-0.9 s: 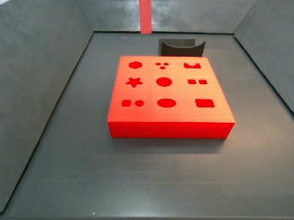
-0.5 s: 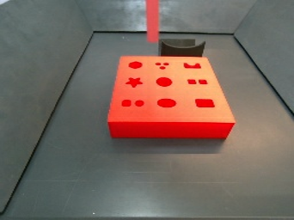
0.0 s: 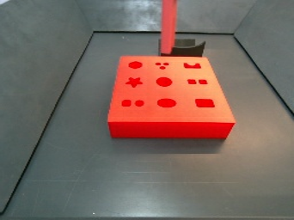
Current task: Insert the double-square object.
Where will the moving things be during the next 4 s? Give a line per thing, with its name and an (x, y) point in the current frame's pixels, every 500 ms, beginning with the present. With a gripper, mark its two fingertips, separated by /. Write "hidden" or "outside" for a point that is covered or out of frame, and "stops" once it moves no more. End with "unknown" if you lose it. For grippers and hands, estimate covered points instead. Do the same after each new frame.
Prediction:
red double-square peg: (169, 24) (183, 34) (197, 45) (198, 50) (200, 55) (201, 58) (201, 58) (202, 59) (203, 60)
robot gripper: outside outside (205, 35)/(193, 31) (206, 42)/(196, 37) (206, 48)/(199, 43) (206, 52)/(201, 47) (204, 52)/(202, 46) (206, 53)/(203, 48) (207, 54)/(204, 48)

